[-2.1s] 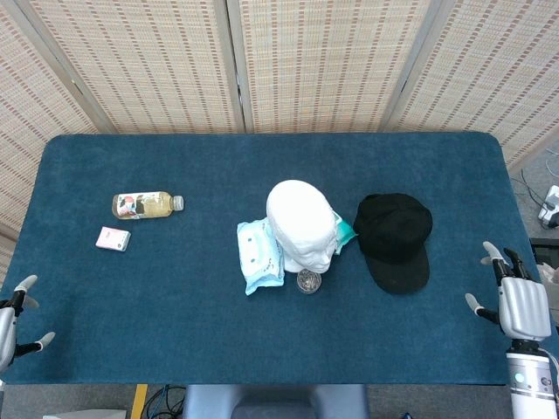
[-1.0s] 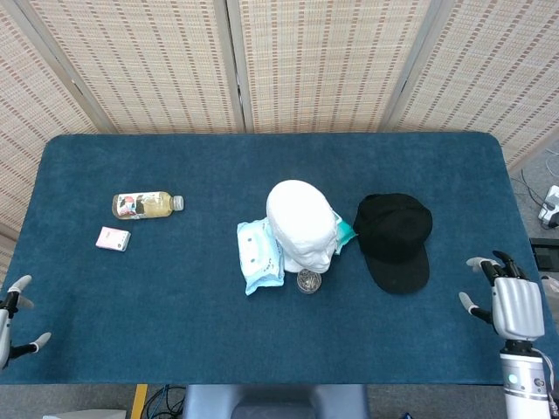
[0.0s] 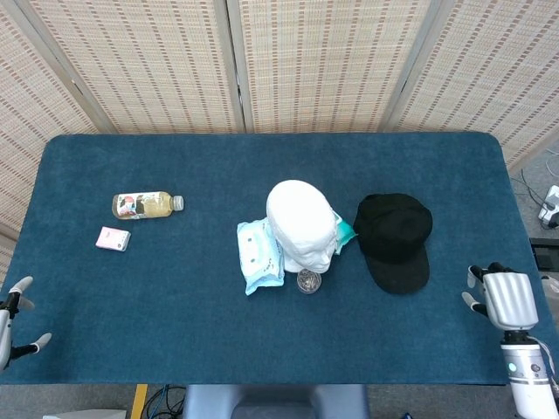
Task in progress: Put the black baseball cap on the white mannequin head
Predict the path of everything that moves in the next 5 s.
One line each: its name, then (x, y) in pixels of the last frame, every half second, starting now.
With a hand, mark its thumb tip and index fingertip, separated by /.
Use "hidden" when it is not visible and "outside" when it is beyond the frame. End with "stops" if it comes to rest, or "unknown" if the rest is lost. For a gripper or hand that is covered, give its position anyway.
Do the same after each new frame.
black baseball cap: (394, 240) (394, 240) (394, 240) (394, 240) (394, 239) (393, 231) (391, 219) (390, 212) (388, 204) (389, 201) (388, 190)
right robot hand: (463, 293)/(471, 285) (439, 295)/(445, 287) (423, 295)/(428, 286) (414, 295)/(418, 286) (409, 293)/(413, 284) (407, 284)/(411, 272) (405, 269)/(408, 257) (403, 260)/(404, 246) (404, 247)/(403, 240) (408, 240)/(407, 234) (411, 218)/(409, 212)

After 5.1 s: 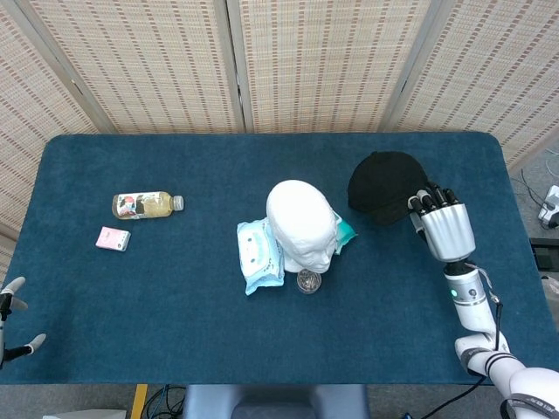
black baseball cap: (388, 188) (369, 175) (353, 148) (323, 138) (294, 143) (269, 159) (278, 180) (297, 199) (304, 214) (310, 225) (312, 230)
left robot hand: (45, 334)/(24, 278) (44, 334)/(22, 278) (41, 334)/(18, 278) (36, 333)/(11, 276) (32, 333)/(5, 277) (31, 334)/(3, 277) (35, 335)/(9, 277) (37, 336)/(14, 278) stops
right robot hand: (411, 213)/(410, 207) (399, 190)/(396, 181) (375, 167)/(370, 157) (346, 154)/(340, 145) (318, 158)/(311, 148) (299, 176)/(291, 166) (318, 204)/(310, 192) (340, 225)/(333, 214) (348, 243)/(342, 231) (353, 256)/(348, 245) (355, 267)/(349, 258)

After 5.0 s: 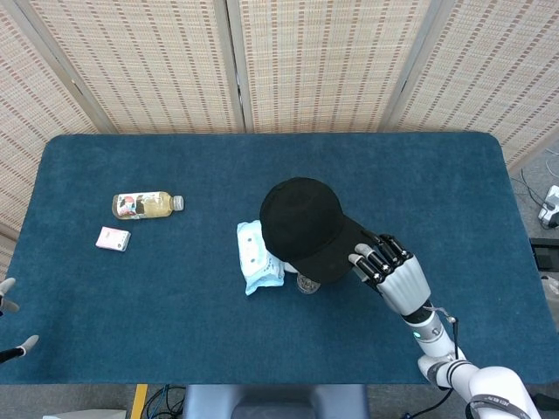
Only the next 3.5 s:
right robot hand: (355, 267)/(349, 258) (357, 273)/(352, 264) (362, 271)/(355, 257) (366, 273)/(363, 240) (392, 271)/(393, 233) (442, 281)/(445, 239) (483, 298)/(488, 259) (478, 300)/(482, 262)

